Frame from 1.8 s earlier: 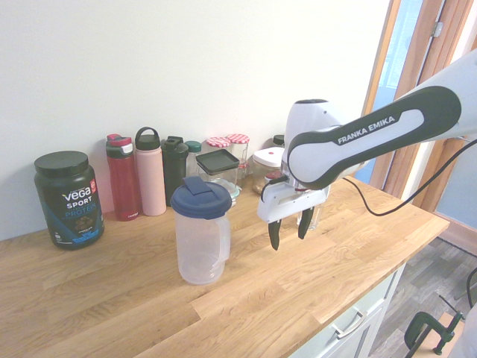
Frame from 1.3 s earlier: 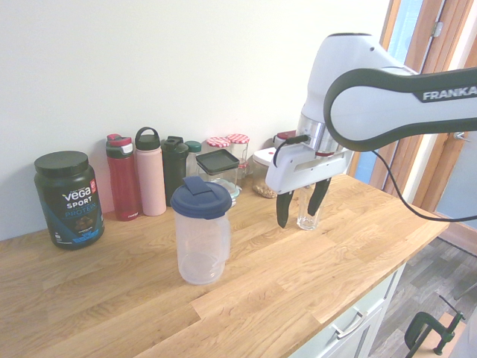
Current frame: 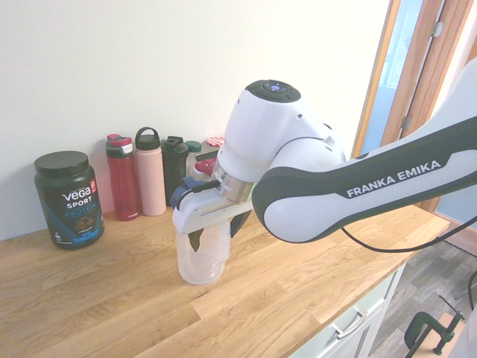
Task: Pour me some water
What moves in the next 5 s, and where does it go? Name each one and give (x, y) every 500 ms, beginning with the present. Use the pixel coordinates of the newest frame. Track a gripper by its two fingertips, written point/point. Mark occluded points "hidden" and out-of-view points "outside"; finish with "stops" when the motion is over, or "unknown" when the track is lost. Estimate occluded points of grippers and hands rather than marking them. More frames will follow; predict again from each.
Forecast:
clear pitcher with blue lid: (201, 231) (201, 228) (199, 228) (215, 220) (255, 213) (314, 208) (358, 203) (365, 189) (359, 176) (357, 171) (360, 171)
white gripper with black fingers: (195, 251)/(232, 237) (205, 244)/(230, 233) (209, 244)/(223, 237) (228, 235)/(238, 229) (274, 223)/(278, 219) (341, 211)/(339, 207) (386, 201)/(382, 198) (391, 185)/(387, 182) (381, 168)/(379, 165) (375, 159)/(372, 156) (377, 159)/(374, 156)

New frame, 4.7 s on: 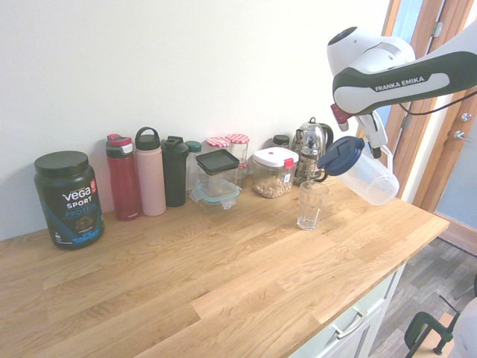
clear pitcher with blue lid: (359, 170) (360, 171) (365, 170) (362, 176) (372, 172) (337, 184) (295, 198) (252, 212) (205, 224) (178, 232) (170, 235)
white gripper with black fingers: (377, 158)/(374, 155) (377, 160)/(375, 156) (386, 161)/(385, 157) (383, 172)/(384, 169) (389, 174)/(392, 171) (353, 192)/(359, 188) (311, 212)/(319, 208) (268, 233)/(278, 228) (216, 243)/(227, 237) (185, 248)/(197, 242) (177, 251)/(189, 244)

